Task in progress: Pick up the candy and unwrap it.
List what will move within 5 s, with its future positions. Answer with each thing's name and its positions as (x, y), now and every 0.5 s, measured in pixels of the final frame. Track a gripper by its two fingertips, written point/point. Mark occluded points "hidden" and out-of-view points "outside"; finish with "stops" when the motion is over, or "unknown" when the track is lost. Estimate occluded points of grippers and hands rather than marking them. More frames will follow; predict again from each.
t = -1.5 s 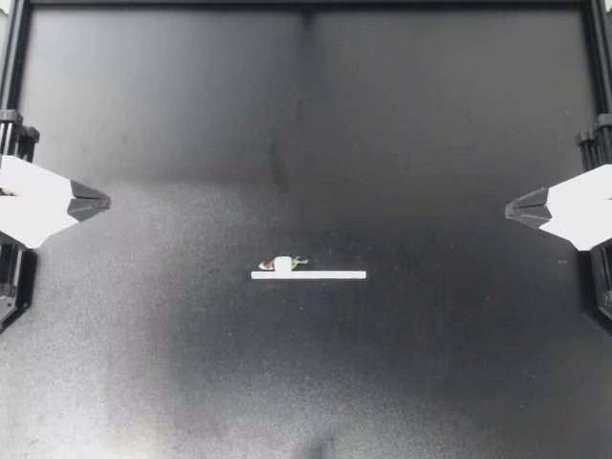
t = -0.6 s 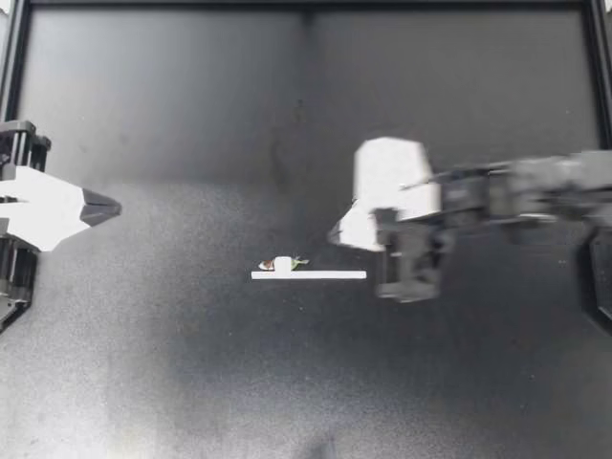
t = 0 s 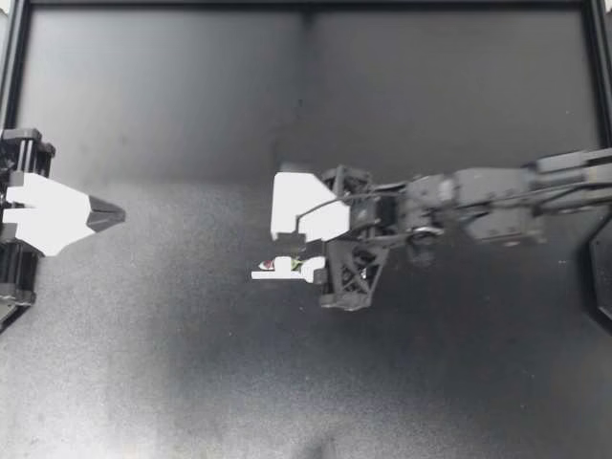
white candy: (283, 264) (283, 264) (283, 264) (279, 258) (281, 238) (274, 234) (274, 233) (280, 227) stops
colorful candy wrapper: (283, 264) (283, 264) (283, 264) (278, 258) (279, 238) (274, 234) (274, 233) (283, 227) stops
robot's left gripper: (110, 213)/(110, 217) (112, 216)/(112, 220) (112, 217)/(112, 221) (143, 230)/(143, 234) (207, 211)/(206, 265) (245, 207)/(244, 261) (246, 229)/(247, 235) (244, 229)/(244, 229) (256, 227)/(256, 227) (240, 220)/(240, 220) (249, 218)/(249, 218)
robot's right gripper: (301, 280)/(303, 226) (300, 276)/(303, 228) (304, 260)/(304, 249) (295, 248)/(295, 248) (307, 231)/(307, 231) (303, 229)/(303, 229) (302, 229)/(302, 229) (315, 225)/(315, 225) (297, 222)/(297, 222) (321, 232)/(321, 232) (307, 234)/(307, 234)

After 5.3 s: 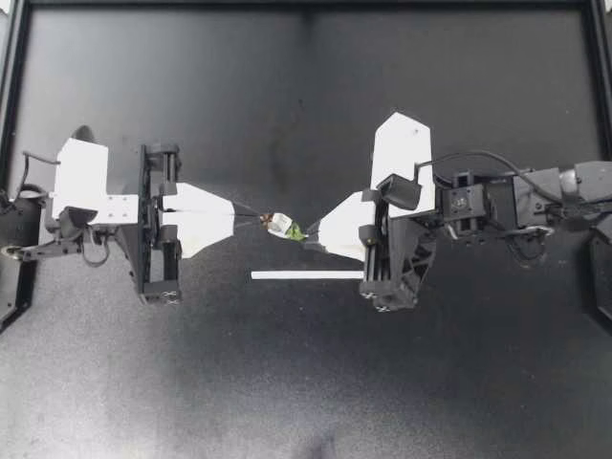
white candy: (280, 226) (275, 226) (276, 228) (279, 227) (280, 231) (280, 237) (280, 244) (285, 250) (289, 262) (283, 300) (238, 351)
colorful candy wrapper: (282, 227) (280, 229) (281, 230) (283, 230) (283, 233) (284, 237) (284, 242) (287, 246) (291, 245) (305, 229) (313, 223)
robot's left gripper: (248, 217)/(248, 217) (242, 218)/(242, 218) (244, 220)/(244, 220) (246, 219)/(246, 219) (247, 219)/(247, 219) (250, 222)/(250, 222) (246, 222)/(246, 233) (267, 203)/(270, 261) (289, 199)/(296, 253) (281, 203)/(287, 256) (277, 206)/(280, 257)
robot's right gripper: (311, 236)/(311, 235) (312, 267)/(319, 209) (294, 236)/(301, 176) (277, 238)/(288, 186) (278, 234)/(288, 196) (283, 222)/(284, 216) (284, 228)/(286, 222) (295, 228)/(295, 222) (295, 256)/(295, 249) (313, 238)/(314, 232) (321, 231)/(321, 225)

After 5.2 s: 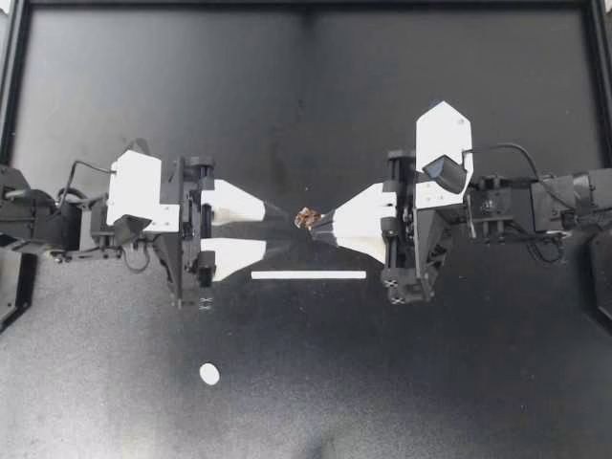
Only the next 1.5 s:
colorful candy wrapper: (316, 224) (316, 224) (328, 216) (328, 215)
robot's left gripper: (276, 212)/(278, 249) (269, 216)/(269, 224) (256, 214)/(256, 222) (266, 211)/(266, 219)
robot's right gripper: (322, 231)/(322, 225) (322, 231)/(322, 225) (327, 258)/(329, 203) (334, 258)/(334, 203)

